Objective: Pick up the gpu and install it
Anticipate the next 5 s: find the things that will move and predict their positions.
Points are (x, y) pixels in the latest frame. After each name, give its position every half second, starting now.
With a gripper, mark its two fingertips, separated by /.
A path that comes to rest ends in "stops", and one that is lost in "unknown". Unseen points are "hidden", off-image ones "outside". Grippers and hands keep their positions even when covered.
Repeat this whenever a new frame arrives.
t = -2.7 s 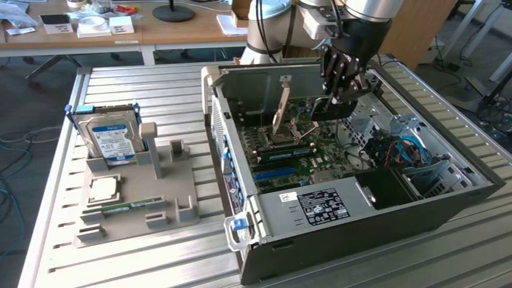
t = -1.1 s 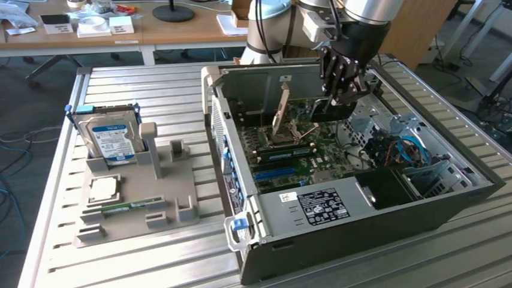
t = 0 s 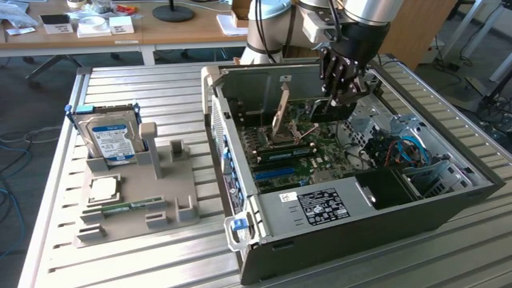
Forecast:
graphics card with metal bracket: (314, 112) (314, 113) (313, 113) (312, 114) (311, 115) (310, 116) (308, 117) (307, 119) stops
gripper: (325, 106)/(329, 112) (325, 106)/(329, 112) (325, 107)/(329, 112) (324, 107)/(327, 113) (322, 108)/(326, 114) (321, 109)/(325, 115) (320, 111)/(324, 117) (319, 113)/(322, 118) stops

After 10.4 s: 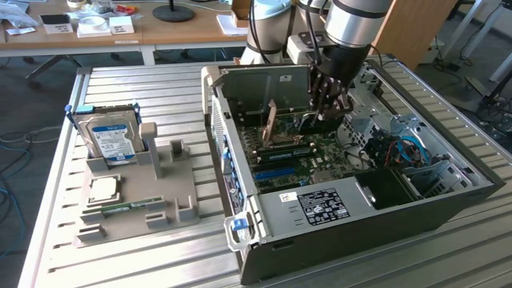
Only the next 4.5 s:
graphics card with metal bracket: (302, 126) (302, 126) (302, 127) (302, 128) (302, 130) (303, 132) (304, 135) stops
gripper: (314, 119)/(317, 125) (313, 120)/(317, 126) (313, 120)/(317, 126) (313, 121)/(316, 127) (313, 122)/(316, 128) (315, 124)/(318, 131) (316, 127)/(319, 133) stops

